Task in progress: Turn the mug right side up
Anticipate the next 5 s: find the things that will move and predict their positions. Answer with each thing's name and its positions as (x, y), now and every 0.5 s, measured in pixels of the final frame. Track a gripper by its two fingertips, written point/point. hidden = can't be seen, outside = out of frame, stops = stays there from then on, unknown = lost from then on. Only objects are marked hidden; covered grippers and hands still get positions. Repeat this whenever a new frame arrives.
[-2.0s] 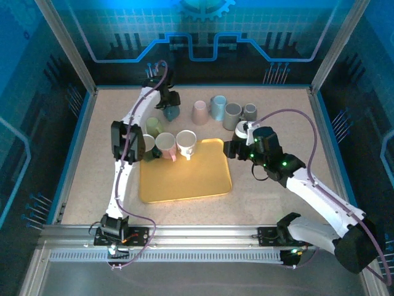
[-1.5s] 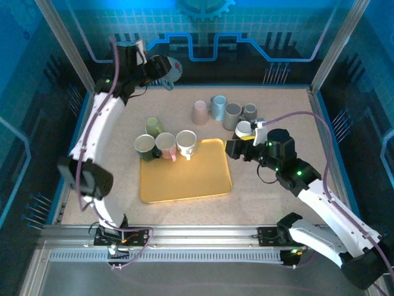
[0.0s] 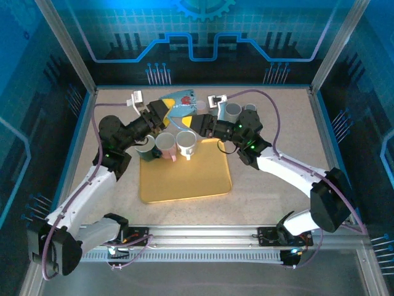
blue mug with red flower: (179, 104) (180, 118) (207, 128) (212, 136) (211, 141) (208, 141) stops
robot's left gripper: (174, 107)/(173, 101) (164, 133)/(168, 128) (138, 154)/(156, 151) (134, 156)/(154, 154) (134, 156)/(154, 154) (134, 156)/(153, 154) (133, 156)/(153, 153) (136, 150)/(158, 145) (139, 120)/(161, 114) (142, 123)/(162, 116) (145, 130)/(161, 123)
robot's right gripper: (183, 122)/(183, 122) (187, 134)/(187, 135) (211, 143)/(213, 143) (218, 149)/(221, 148) (215, 151)/(217, 150) (211, 152)/(216, 150) (208, 150)/(222, 145) (208, 154)/(223, 147) (208, 159)/(222, 151) stops

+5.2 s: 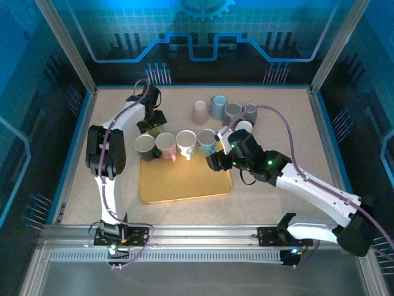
light green mug: (155, 128) (153, 118) (155, 119) (156, 126) (158, 132) (164, 140) (167, 157) (154, 170) (147, 166) (146, 165) (146, 163)
robot's left gripper: (147, 128)/(160, 122) (142, 117)/(156, 109) (146, 120)/(154, 114) (149, 125)/(151, 126) (154, 130)/(155, 132) (152, 141)/(158, 143) (126, 158)/(143, 151) (108, 158)/(129, 150) (95, 162)/(117, 150) stops
robot's right gripper: (209, 158)/(223, 149) (211, 155)/(225, 147) (198, 155)/(209, 147) (179, 140)/(184, 139) (170, 147)/(172, 146) (173, 152)/(173, 152) (182, 172)/(184, 171) (166, 176)/(167, 175) (159, 173)/(160, 171) (158, 170)/(159, 169) (155, 173)/(160, 163)

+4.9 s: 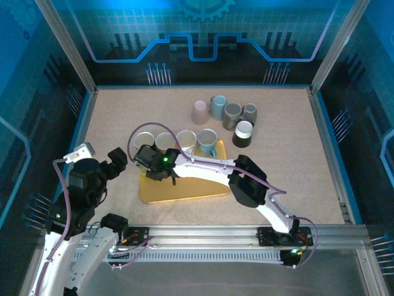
pale pink mug: (200, 113) (200, 113) (200, 113) (200, 113) (200, 113) (200, 113) (200, 113) (196, 115) (196, 86) (191, 115) (183, 134)
robot's left gripper: (94, 163)/(116, 150) (98, 162)/(120, 149) (142, 134)/(167, 129) (187, 93)/(209, 89) (192, 97)/(213, 101) (194, 103)/(211, 108) (196, 103)/(206, 106) (193, 103)/(203, 107) (185, 74)/(199, 76) (181, 105)/(194, 116) (179, 129)/(187, 144)
robot's right gripper: (155, 171)/(159, 164) (162, 175)/(168, 162) (199, 151)/(210, 143) (231, 148)/(245, 144) (238, 151)/(252, 148) (236, 152)/(249, 149) (235, 150)/(249, 148) (236, 150)/(249, 148) (234, 148)/(247, 145) (227, 142)/(238, 139) (214, 136)/(220, 142)

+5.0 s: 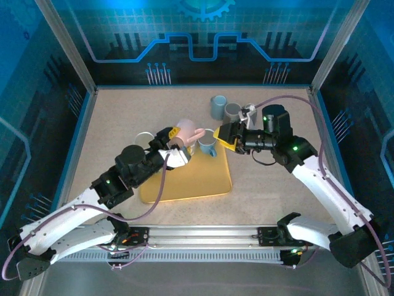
pale pink mug: (183, 134) (182, 135) (181, 136) (184, 138) (192, 153) (188, 172) (180, 174) (175, 171) (172, 170) (169, 166) (167, 165)
robot's left gripper: (179, 129)/(187, 144) (178, 131)/(186, 145) (179, 136)/(187, 149) (174, 131)/(189, 154) (146, 129)/(170, 148) (122, 140)/(149, 144) (120, 145)/(146, 147) stops
robot's right gripper: (214, 136)/(220, 142) (199, 134)/(201, 144) (193, 137)/(195, 142) (196, 137)/(197, 140) (214, 142)/(216, 141) (199, 180)/(201, 177) (190, 180)/(191, 177) (185, 178)/(186, 176) (181, 175)/(183, 173) (178, 172)/(180, 170) (174, 171)/(177, 167)

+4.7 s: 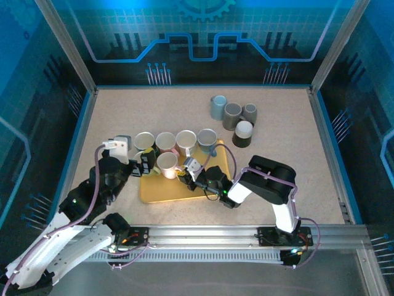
light blue mug: (218, 107) (218, 107) (218, 107) (218, 107) (218, 107) (218, 107) (218, 107) (218, 107) (210, 109) (203, 110) (201, 110)
robot's left gripper: (122, 145)/(148, 147) (123, 145)/(149, 147) (125, 145)/(151, 148) (128, 146)/(153, 149) (148, 130)/(174, 135) (188, 107)/(211, 112) (205, 94)/(226, 93) (208, 97)/(227, 95) (204, 99)/(220, 96) (194, 103)/(210, 102) (193, 99)/(207, 99)
robot's right gripper: (177, 172)/(178, 169) (174, 171)/(177, 166) (173, 170)/(179, 163) (173, 166)/(181, 155) (197, 121)/(207, 114) (230, 136)/(243, 133) (256, 138)/(270, 139) (253, 143)/(265, 144) stops

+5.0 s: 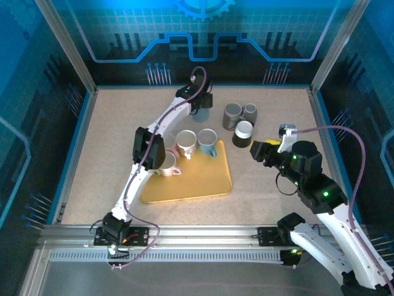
light blue mug: (201, 110) (200, 110) (199, 102) (193, 103) (188, 128) (189, 140) (190, 143) (189, 145) (203, 135) (207, 138) (202, 153)
robot's left gripper: (193, 99)/(207, 99) (193, 103)/(206, 103) (191, 101)/(205, 102) (176, 82)/(193, 89) (182, 120)/(192, 138) (189, 134)/(193, 151) (193, 140)/(195, 155) (193, 142)/(192, 157) (189, 136)/(192, 158) (159, 124)/(180, 146) (140, 135)/(164, 143)
robot's right gripper: (252, 142)/(265, 143) (252, 143)/(264, 143) (248, 142)/(259, 142) (238, 130)/(249, 129) (219, 130)/(226, 134) (210, 125)/(215, 136) (201, 132)/(206, 140) (200, 139)/(202, 141) (213, 131)/(214, 133) (217, 136)/(219, 135) (209, 162)/(210, 160)

